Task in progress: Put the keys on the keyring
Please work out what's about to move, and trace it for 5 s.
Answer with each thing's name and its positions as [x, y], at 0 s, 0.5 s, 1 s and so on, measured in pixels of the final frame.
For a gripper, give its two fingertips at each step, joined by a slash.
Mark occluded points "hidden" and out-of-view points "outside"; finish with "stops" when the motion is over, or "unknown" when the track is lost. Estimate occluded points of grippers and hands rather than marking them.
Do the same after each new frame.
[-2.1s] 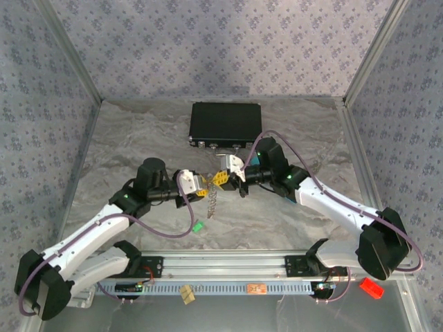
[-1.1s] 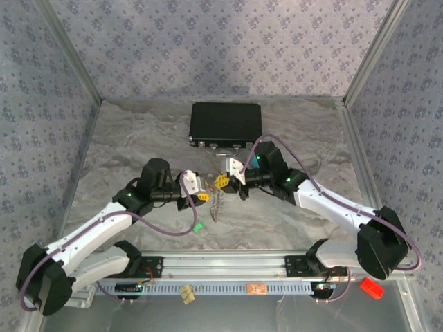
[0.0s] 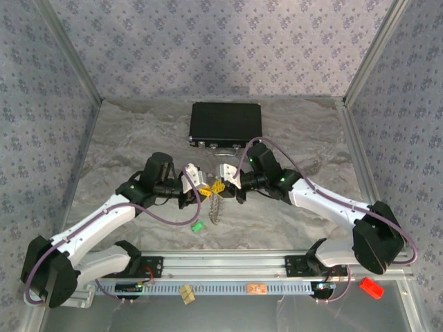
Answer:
large metal keyring: [215, 203] [213, 203] [210, 198] [207, 188] [206, 191] [205, 193] [205, 190] [206, 190] [206, 193] stops
key with red tag: [210, 196] hidden hidden [206, 185] [206, 188] [206, 190] [208, 187] [210, 190] [207, 185] [202, 185] [202, 185]
key with green tag: hidden hidden [220, 194] hidden hidden [196, 210] [194, 205] [191, 206] [192, 215] stops
key with yellow tag: hidden hidden hidden hidden hidden [199, 214] [192, 205] [191, 204] [188, 210] [183, 209] [183, 209]
robot's left gripper: [210, 190]/[211, 193] [210, 191]/[210, 191] [210, 186]/[210, 186] [206, 172]/[206, 172] [205, 179]/[205, 179] [205, 181]/[205, 181] [205, 180]/[205, 180] [206, 179]/[206, 179] [207, 180]/[207, 180] [168, 175]/[174, 170] [145, 163]/[153, 158]
robot's right gripper: [213, 191]/[213, 191] [212, 190]/[212, 190] [218, 186]/[219, 178] [205, 198]/[206, 193] [207, 192]/[214, 182] [205, 193]/[211, 184] [209, 187]/[209, 187] [214, 191]/[216, 188] [214, 191]/[218, 184] [217, 185]/[222, 179] [203, 184]/[207, 178]

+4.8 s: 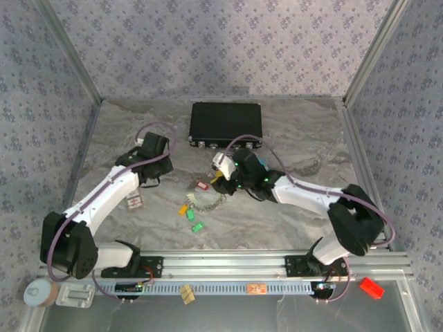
large metal keyring: [206, 194] [206, 194] [206, 194] [206, 194] [206, 194] [206, 191] [207, 187] [210, 186] [217, 197] [216, 197] [212, 197]
key with red tag: [202, 185] [203, 185] [202, 185] [202, 185] [203, 185] [204, 182] [207, 179] hidden [218, 189] [218, 192] [218, 193]
key with green tag: [190, 214] [190, 214] [190, 214] [190, 214] [190, 214] [193, 212] [195, 209] [200, 201] [223, 219] [223, 216] [212, 218]
key with yellow tag: [183, 209] [183, 209] [183, 209] [183, 209] [183, 209] [186, 207] [189, 204] [198, 198] [214, 221] [217, 220] [202, 217]
robot's left gripper: [158, 168]/[166, 164] [129, 172]/[137, 164] [124, 171]/[132, 163] [124, 171]/[132, 163] [124, 171]/[132, 163] [122, 170]/[130, 162] [142, 150]/[153, 148] [193, 165]/[198, 174] [206, 184]/[207, 190] [208, 185]/[209, 193] [207, 178]/[209, 186]
robot's right gripper: [212, 183]/[216, 177] [190, 180]/[194, 174] [191, 178]/[195, 173] [192, 180]/[196, 174] [192, 182]/[195, 178] [194, 179]/[194, 179] [200, 172]/[200, 172] [215, 181]/[215, 181] [216, 185]/[216, 185] [215, 186]/[215, 186] [214, 189]/[214, 188]

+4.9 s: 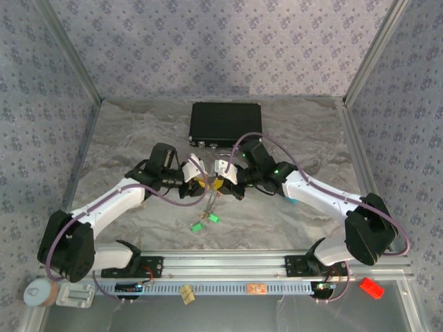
large metal keyring: [212, 196] [212, 199] [215, 199] [217, 199] [216, 200] stops
key with green tag: [213, 218] [208, 221] [217, 223] [224, 225] stops
key with yellow tag: [204, 216] [198, 220] [210, 221] [218, 222] [215, 224] [211, 226] stops
robot's left gripper: [207, 180]/[209, 187] [210, 174]/[213, 182] [205, 173]/[207, 177] [211, 194]/[211, 194] [211, 193]/[212, 196] [212, 191]/[213, 194] [213, 194]/[213, 194] [215, 194]/[215, 194] [215, 194]/[215, 194] [212, 192]/[213, 197] [211, 194]/[212, 199]
robot's right gripper: [214, 188]/[214, 188] [215, 190]/[215, 190] [217, 189]/[217, 189] [217, 190]/[217, 189] [216, 191]/[216, 190] [215, 193]/[215, 193] stops

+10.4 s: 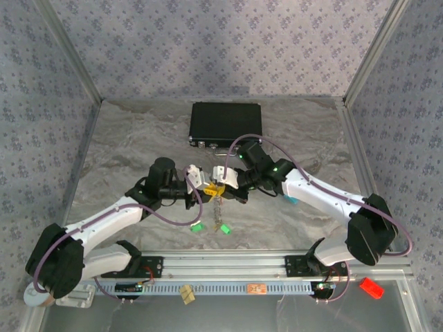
key with green tag: [225, 228] [224, 227] [227, 226] [232, 223] [227, 221] [219, 221] [226, 224] [222, 224] [225, 224] stops
key with yellow tag: [217, 228] [213, 225] [220, 225] [227, 225] [221, 220] [213, 217] [229, 224] [220, 227] [224, 225] stops
robot's right gripper: [219, 194]/[219, 194] [224, 194]/[225, 186] [223, 192]/[225, 183] [222, 193]/[222, 189] [222, 190]/[222, 190] [223, 193]/[223, 193] [227, 195]/[228, 188] [228, 195]/[229, 188] [227, 192]/[227, 192] [227, 193]/[227, 187] [225, 190]/[225, 190]

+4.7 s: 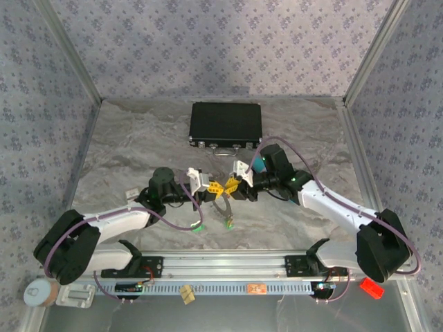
key with green tag: [229, 225] [225, 225] [222, 224] [222, 224] [230, 224] [233, 225] [230, 227] [218, 226] [207, 225] [207, 227] [203, 225]
key with yellow tag: [230, 223] [222, 222] [215, 222] [215, 223] [225, 224] [231, 224] [227, 226] [217, 227] [210, 224] stops

